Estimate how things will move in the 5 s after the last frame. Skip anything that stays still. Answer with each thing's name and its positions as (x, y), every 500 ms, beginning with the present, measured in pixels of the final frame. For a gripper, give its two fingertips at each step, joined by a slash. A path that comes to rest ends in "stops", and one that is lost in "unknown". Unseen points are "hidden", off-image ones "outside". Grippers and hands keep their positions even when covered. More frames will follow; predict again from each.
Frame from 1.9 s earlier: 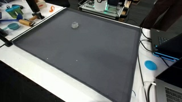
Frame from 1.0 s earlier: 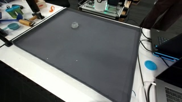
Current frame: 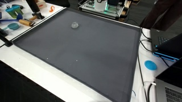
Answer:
gripper: outside outside/(75, 1) (67, 5)/(78, 12) (70, 8)/(80, 17) (72, 10)/(81, 19) (71, 10)/(80, 19) (67, 8)/(76, 16) (61, 2)/(69, 8) (58, 0)/(64, 2) (61, 3)/(64, 2) (62, 5)/(65, 5)

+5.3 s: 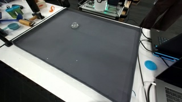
gripper: (62, 6)/(65, 6) (62, 8)/(65, 8) (63, 9)/(68, 10) (64, 9)/(70, 10) (66, 4)/(74, 6) (66, 4)/(74, 6) (68, 8)/(78, 9) (69, 15)/(79, 15) (69, 20)/(79, 21) (69, 23)/(79, 23) (70, 24)/(79, 24)

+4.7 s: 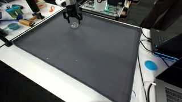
gripper: (70, 23)/(79, 24) (71, 24)/(78, 25) (74, 25)/(75, 25) (74, 25)/(75, 25) (74, 25)/(75, 25) (74, 25)/(75, 25) (72, 25)/(77, 25) (69, 22)/(79, 23) (67, 15)/(78, 16) (67, 6)/(78, 8) (67, 4)/(78, 6)

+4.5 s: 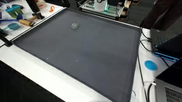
gripper: (67, 6)/(78, 7) (67, 4)/(78, 6) (71, 6)/(82, 11) (73, 11)/(83, 18) (75, 15)/(84, 22) (76, 15)/(86, 22) (76, 15)/(85, 23) (73, 14)/(82, 23) (68, 13)/(77, 21) (64, 11)/(70, 19) (60, 13)/(63, 20)

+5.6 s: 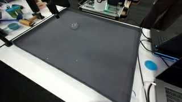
gripper: (58, 14)/(59, 18) (59, 15)/(59, 16) (60, 14)/(60, 15) (62, 14)/(62, 14) (63, 13)/(63, 13) (63, 12)/(64, 11) (64, 10)/(66, 8) (64, 7)/(69, 7) (66, 5)/(73, 6) (67, 5)/(72, 7) (71, 11)/(72, 16)

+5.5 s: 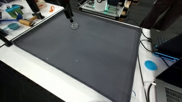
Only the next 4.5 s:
gripper: (72, 17)/(72, 22) (75, 19)/(74, 25) (75, 21)/(74, 27) (75, 23)/(74, 27) (74, 25)/(74, 26) (74, 26)/(74, 26) (74, 26)/(74, 26) (75, 25)/(74, 26) (74, 23)/(74, 27) (73, 20)/(73, 26)

